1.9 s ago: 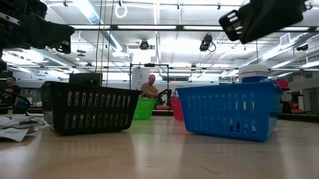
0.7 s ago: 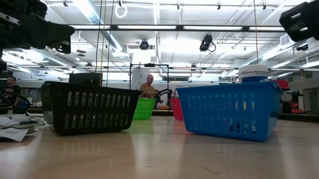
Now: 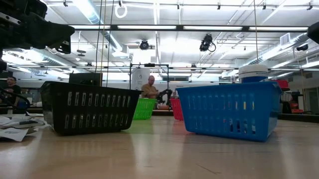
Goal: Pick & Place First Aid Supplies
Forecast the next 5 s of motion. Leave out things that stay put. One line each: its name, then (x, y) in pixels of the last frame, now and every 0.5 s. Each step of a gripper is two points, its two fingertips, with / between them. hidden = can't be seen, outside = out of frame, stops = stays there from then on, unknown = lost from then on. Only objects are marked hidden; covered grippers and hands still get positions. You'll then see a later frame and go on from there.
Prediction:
small white sachet: hidden hidden hidden hidden hidden hidden hidden (234, 44) (215, 109) (215, 124) (216, 124)
robot's right gripper: outside outside outside outside outside outside outside/(293, 27) (231, 43)/(223, 51) (231, 58)/(223, 65) (247, 57)/(233, 65) (307, 70)/(286, 79)

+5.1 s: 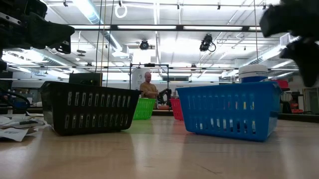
robot's right gripper: outside/(308, 86) outside outside outside outside outside outside outside outside outside (268, 52)/(247, 55)

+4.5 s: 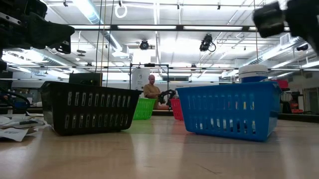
white printed wipe packet: hidden hidden (232, 51) (233, 66) hidden hidden hidden hidden hidden hidden hidden
robot's right gripper: outside (268, 52)/(247, 55) (241, 53)/(225, 57) (241, 69)/(225, 70) (248, 75)/(226, 77) (293, 74)/(259, 79) outside/(294, 76) outside/(306, 98) outside/(314, 106) outside/(317, 107) outside/(312, 92)

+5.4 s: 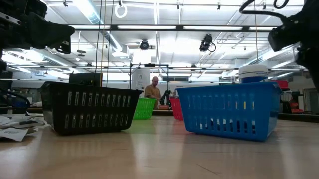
crumpled white packet: hidden hidden hidden hidden hidden hidden hidden hidden (266, 49) (243, 64) (239, 88)
robot's right gripper: outside outside outside outside outside outside outside outside/(316, 90) (258, 30)/(246, 49) (239, 66)/(227, 74) (238, 81)/(227, 87)

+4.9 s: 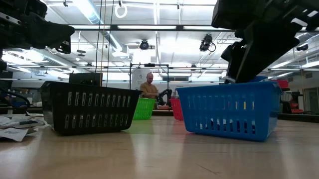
robot's right gripper: (238, 82)/(227, 87) (241, 83)/(229, 88) (240, 66)/(223, 74) (278, 47)/(253, 58) outside/(297, 67) outside outside outside outside outside outside

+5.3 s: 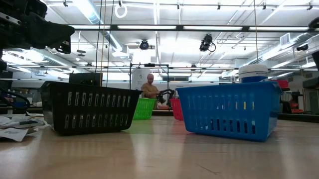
blue and white gauze packet: hidden hidden (304, 59) (281, 66) (260, 58) (250, 64) (243, 74) (236, 124) stops
robot's right gripper: outside outside (293, 57)/(293, 57) (258, 58)/(258, 58) (241, 51)/(241, 51) (220, 55)/(220, 55) (225, 68)/(225, 68) (227, 68)/(223, 70) (231, 67)/(220, 72) (262, 47)/(244, 55) outside/(282, 71)

